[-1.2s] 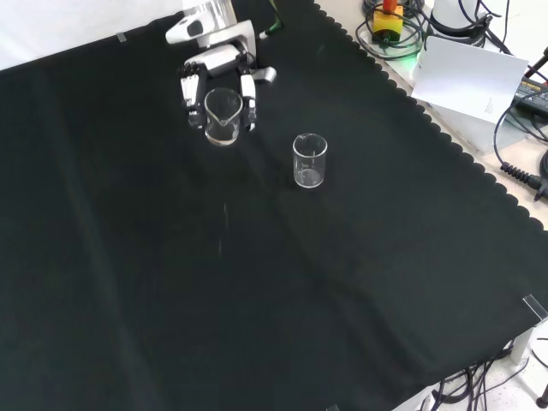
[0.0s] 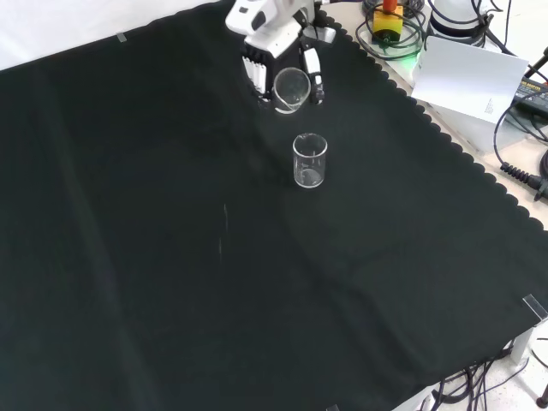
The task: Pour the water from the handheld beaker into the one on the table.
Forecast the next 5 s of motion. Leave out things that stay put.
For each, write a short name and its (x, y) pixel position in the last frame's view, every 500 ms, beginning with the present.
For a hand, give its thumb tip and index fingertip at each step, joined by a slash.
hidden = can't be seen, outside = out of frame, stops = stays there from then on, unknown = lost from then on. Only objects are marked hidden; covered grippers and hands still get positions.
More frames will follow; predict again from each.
clear glass beaker: (290, 90) (302, 98) (304, 102) (303, 105) (302, 107) (303, 110) (305, 112) stops
white and black robot hand: (318, 100)/(265, 103) (329, 106)/(278, 111) (330, 108)/(280, 114) (329, 110)/(280, 117) (327, 112)/(279, 119) (328, 114)/(281, 122) (330, 115)/(282, 125) (331, 117)/(284, 128) stops

